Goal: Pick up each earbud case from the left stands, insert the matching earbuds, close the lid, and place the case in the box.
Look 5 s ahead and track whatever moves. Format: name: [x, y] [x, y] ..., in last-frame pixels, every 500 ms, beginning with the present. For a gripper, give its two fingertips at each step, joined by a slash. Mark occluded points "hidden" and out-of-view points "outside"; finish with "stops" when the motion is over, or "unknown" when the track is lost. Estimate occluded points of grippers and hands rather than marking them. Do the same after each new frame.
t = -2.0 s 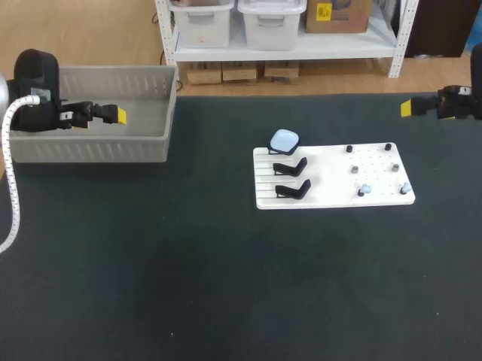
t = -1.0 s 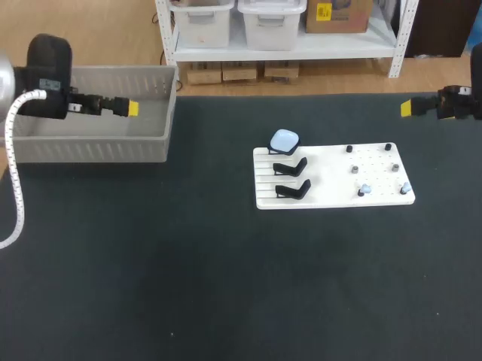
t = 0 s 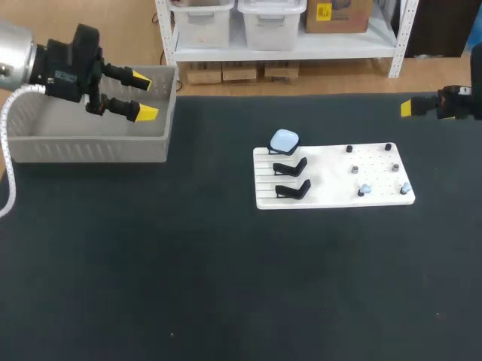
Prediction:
robot's left gripper: [149, 86]/[155, 112] [162, 90]/[162, 118] [197, 96]/[195, 124] [221, 107]/[218, 126] [239, 122]/[237, 134] [253, 128]/[251, 143] [265, 133]/[263, 146] [269, 134]/[268, 146] [274, 136]/[273, 150] [276, 134]/[275, 147] [279, 135]/[278, 148]

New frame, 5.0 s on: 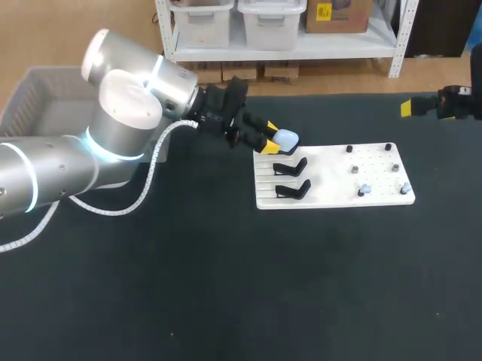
light blue earbud case: [285, 140] [285, 140] [285, 138] [280, 123] [274, 108] stops
robot's left gripper: [279, 135]/[278, 148] [282, 137]/[281, 148] [283, 136]/[282, 143] [274, 110]/[274, 117] [269, 103]/[269, 110] stops
robot's right gripper: [404, 112]/[438, 115] [404, 112]/[438, 115] [404, 112]/[438, 115] [404, 112]/[438, 115] [404, 112]/[438, 115] [404, 112]/[438, 115] [376, 115]/[409, 109] [327, 122]/[358, 115] [289, 122]/[318, 114] [274, 122]/[304, 114] [269, 121]/[301, 115]

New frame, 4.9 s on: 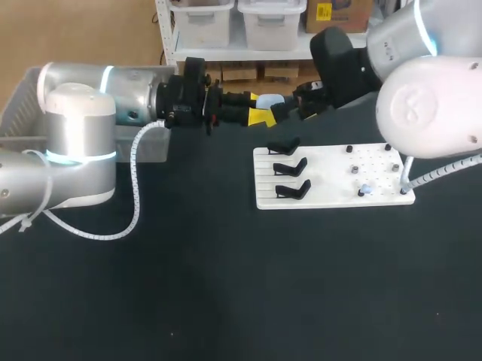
light blue earbud case: [270, 107] [270, 107] [270, 107] [270, 105] [270, 104] [270, 104] [270, 104] [280, 112] [285, 119] [285, 122] [285, 124]
robot's left gripper: [268, 105]/[268, 113] [268, 105]/[268, 113] [268, 105]/[268, 113] [268, 105]/[268, 113] [268, 105]/[268, 113] [268, 105]/[268, 113] [268, 105]/[268, 113] [279, 112]/[278, 121] [283, 121]/[283, 130] [283, 126]/[283, 134] [282, 126]/[283, 134]
robot's right gripper: [269, 122]/[300, 116] [270, 119]/[302, 114] [271, 115]/[304, 113] [272, 111]/[305, 109] [275, 90]/[309, 88] [308, 101]/[342, 86] [356, 129]/[396, 114] [373, 154]/[415, 137] [385, 166]/[426, 148] [395, 185]/[434, 166] [394, 193]/[429, 172]

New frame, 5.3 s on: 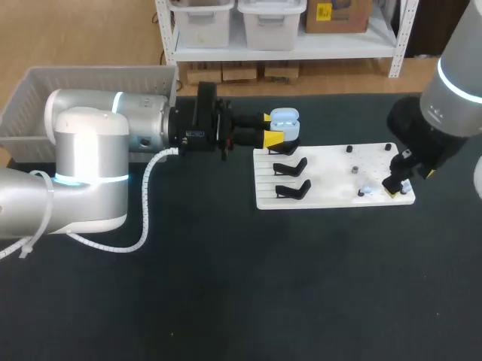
light blue earbud: [406, 187] [406, 187] [406, 187] [406, 187] [406, 187] [406, 187] [403, 184] [385, 167] [368, 150] [353, 136] [344, 133]
robot's right gripper: [391, 194]/[422, 175] [399, 189]/[416, 179] [402, 192]/[419, 183] [400, 192]/[416, 183] [400, 192]/[415, 183] [402, 192]/[414, 185] [405, 192]/[412, 187] [402, 185]/[409, 181] [381, 155]/[390, 152] [349, 140]/[359, 137] [349, 139]/[358, 136]

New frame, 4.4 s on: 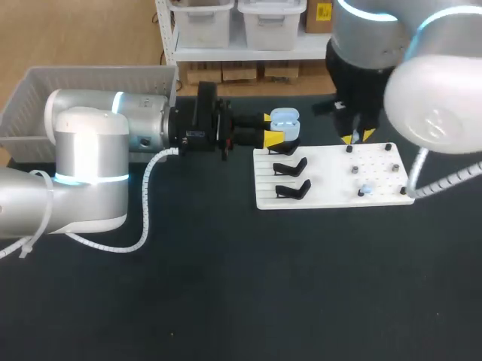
light blue earbud case: [285, 124] [286, 129] [288, 135] [289, 140] stops
light blue earbud: [355, 137] [346, 133] [338, 130] [329, 126] [318, 130] [312, 129] [304, 126] [297, 127] [291, 130] [292, 132] [294, 133]
robot's left gripper: [283, 126]/[283, 134] [285, 129]/[285, 138] [286, 135]/[287, 144] [287, 141]/[287, 150] stops
robot's right gripper: [351, 141]/[361, 138] [349, 139]/[358, 136] [343, 132]/[353, 130] [327, 129]/[338, 129] [311, 132]/[321, 133] [312, 132]/[323, 134] [305, 127]/[315, 130] [290, 132]/[299, 135] [290, 131]/[299, 134] [293, 133]/[302, 135] [294, 134]/[302, 136]

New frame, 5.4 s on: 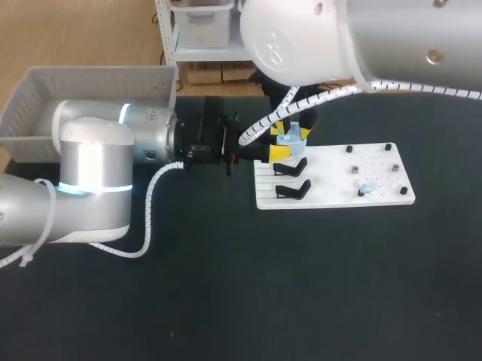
light blue earbud: [365, 189] [365, 189] [365, 189] [365, 189] [365, 189] [365, 189] [365, 189] [365, 189] [365, 189] [365, 190] [362, 167]
robot's right gripper: [291, 134]/[304, 138] [289, 127]/[330, 139] [352, 153]/[374, 159] [365, 169]/[388, 174] [359, 180]/[383, 183] [357, 191]/[379, 193] [360, 191]/[378, 194] [360, 189]/[375, 192] [360, 191]/[372, 193] [361, 191]/[370, 193] [359, 169]/[367, 171]

